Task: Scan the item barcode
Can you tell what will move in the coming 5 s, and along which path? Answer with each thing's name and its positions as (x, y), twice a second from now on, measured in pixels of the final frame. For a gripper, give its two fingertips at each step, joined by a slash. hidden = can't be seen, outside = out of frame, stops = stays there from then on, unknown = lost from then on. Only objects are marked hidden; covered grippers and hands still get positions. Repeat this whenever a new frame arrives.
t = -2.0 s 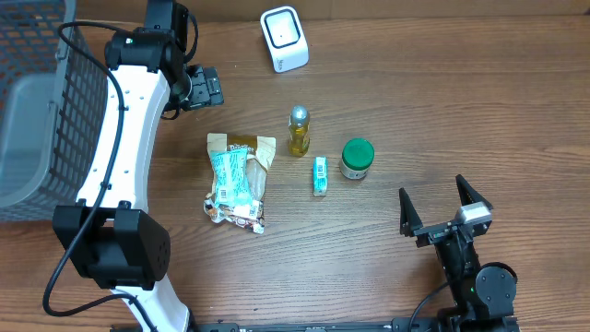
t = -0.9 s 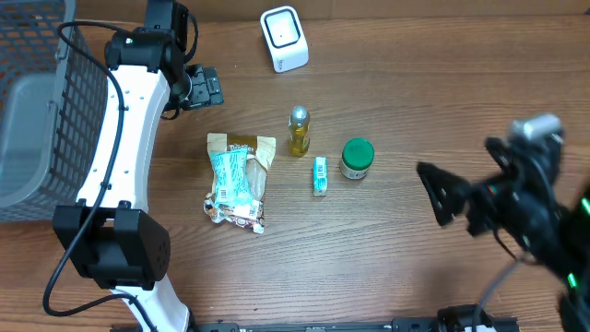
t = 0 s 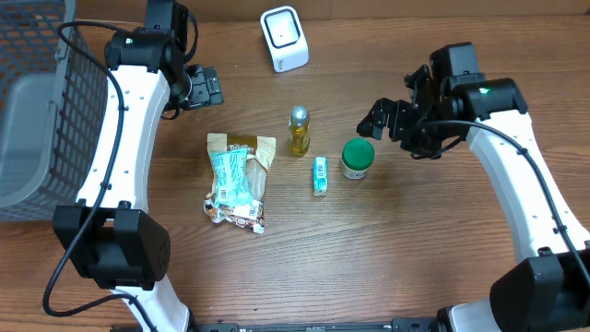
green-lidded jar: (357, 159) (357, 159) (357, 159) (358, 159) (360, 159) (362, 159) (365, 159) (370, 159) (374, 160) stops
robot's right gripper: (362, 132)/(401, 145) (333, 125)/(378, 138) (340, 134)/(385, 146) (341, 151)/(385, 160) (347, 156)/(387, 161) (353, 152)/(394, 157) (346, 154)/(389, 160) (361, 156)/(394, 160) (365, 157)/(393, 159) (357, 158)/(399, 160) (368, 158)/(402, 161)

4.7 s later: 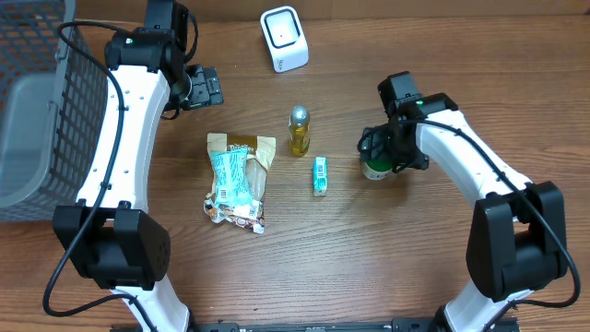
green-lidded jar: (378, 160) (378, 160) (378, 160) (377, 160) (377, 161) (381, 173) (381, 173) (381, 173) (380, 156) (378, 113) hidden
robot's right gripper: (366, 157)/(404, 162) (367, 156)/(401, 159) (366, 155)/(402, 159) (363, 156)/(399, 159) (370, 161)/(396, 163) (362, 172)/(405, 175) (361, 171)/(404, 175) (360, 173)/(402, 177) (369, 175)/(395, 178) (361, 59)/(391, 63) outside

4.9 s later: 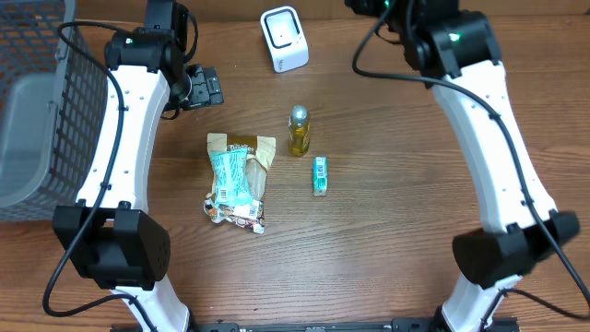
green-lidded jar: hidden hidden (277, 5) (274, 7) (273, 7) hidden hidden (449, 151) (448, 148) (446, 152) (446, 154)
robot's right gripper: outside outside/(320, 0) (273, 12)/(296, 0) (272, 21)/(293, 9) (271, 14)/(293, 5) outside (407, 108)/(434, 112) (439, 146)/(463, 156) (439, 144)/(463, 155) (437, 145)/(461, 156) (429, 146)/(466, 164)

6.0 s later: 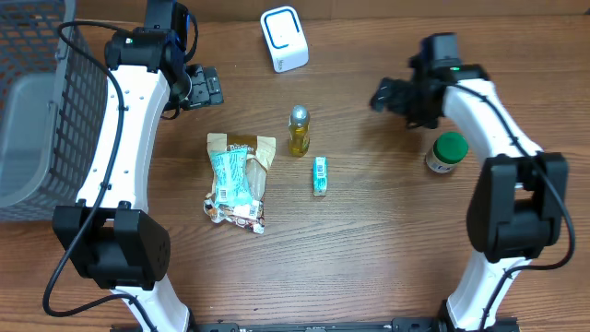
small teal tissue pack: (320, 176) (320, 176) (320, 176) (320, 176) (320, 176) (320, 176) (328, 175) (347, 173) (368, 168) stops
robot's right gripper: (370, 106)/(407, 117) (326, 143)/(365, 146) (314, 161)/(354, 160) (308, 165)/(349, 164) (303, 168)/(335, 165) (309, 169)/(334, 166) (315, 173)/(329, 171) (348, 168)/(354, 168) (363, 163)/(375, 163) (359, 163)/(377, 163) (357, 159)/(378, 159)

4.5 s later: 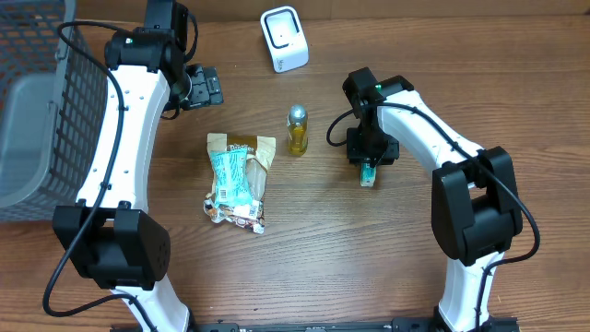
small teal tissue pack: (368, 168) (368, 168) (360, 167) (352, 167) (348, 167) (348, 167) (348, 167) (348, 167) (348, 153) (345, 100) hidden
robot's right gripper: (359, 163)/(377, 163) (357, 159)/(378, 159) (353, 163)/(377, 164) (341, 161)/(364, 163) (335, 153)/(372, 156) (355, 162)/(373, 164) (355, 164)/(367, 166) (352, 165)/(364, 167) (355, 171)/(355, 171) (350, 51)/(350, 51) outside

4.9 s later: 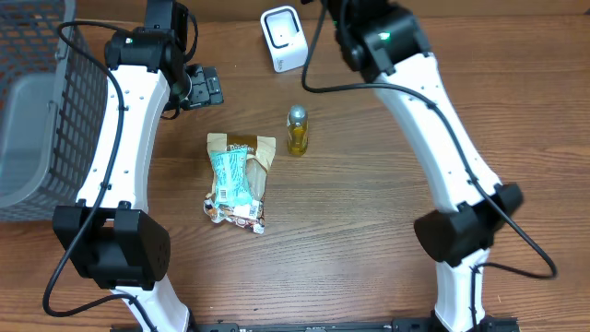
small teal tissue pack: hidden hidden hidden (279, 18) hidden hidden (412, 114) (416, 133) stops
robot's right gripper: outside outside (285, 10)/(285, 10) (288, 20)/(288, 20) (293, 13)/(293, 13) (358, 25)/(358, 25) (417, 118)/(418, 118) (410, 128)/(432, 130) (341, 83)/(367, 91) (281, 101)/(327, 103) (286, 119)/(325, 122)

